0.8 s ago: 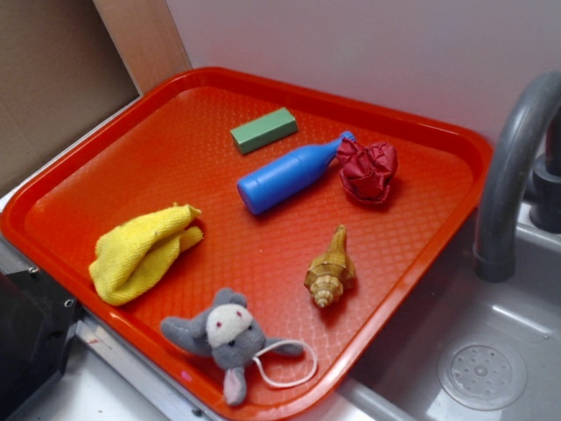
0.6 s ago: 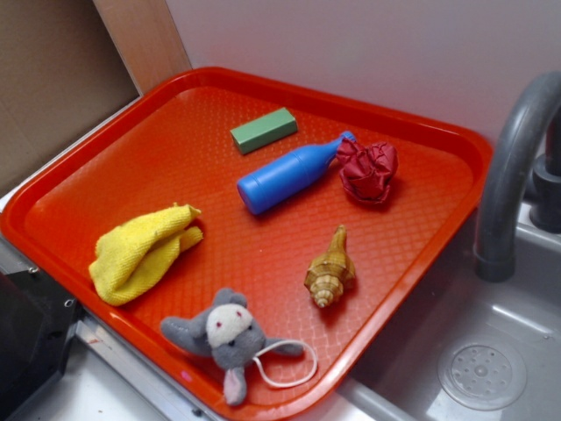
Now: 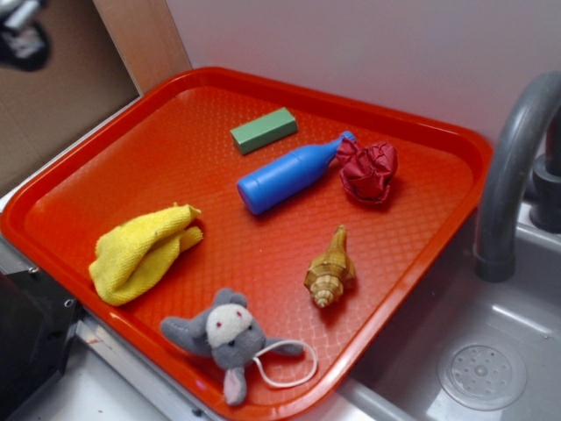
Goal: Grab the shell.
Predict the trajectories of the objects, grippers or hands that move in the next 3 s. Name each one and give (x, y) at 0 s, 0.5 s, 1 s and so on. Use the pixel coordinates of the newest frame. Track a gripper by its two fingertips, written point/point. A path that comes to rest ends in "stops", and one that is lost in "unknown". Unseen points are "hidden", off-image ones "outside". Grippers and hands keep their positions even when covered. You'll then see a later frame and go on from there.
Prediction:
brown spiral shell: (330, 273) (330, 273) (330, 273) (330, 273) (330, 273) (303, 249) (228, 165)
black robot gripper: outside (92, 101)/(149, 106) (209, 168)/(278, 171) (282, 221)/(351, 225) (282, 255)/(346, 264) (271, 253)/(329, 258) (202, 165)/(249, 178)

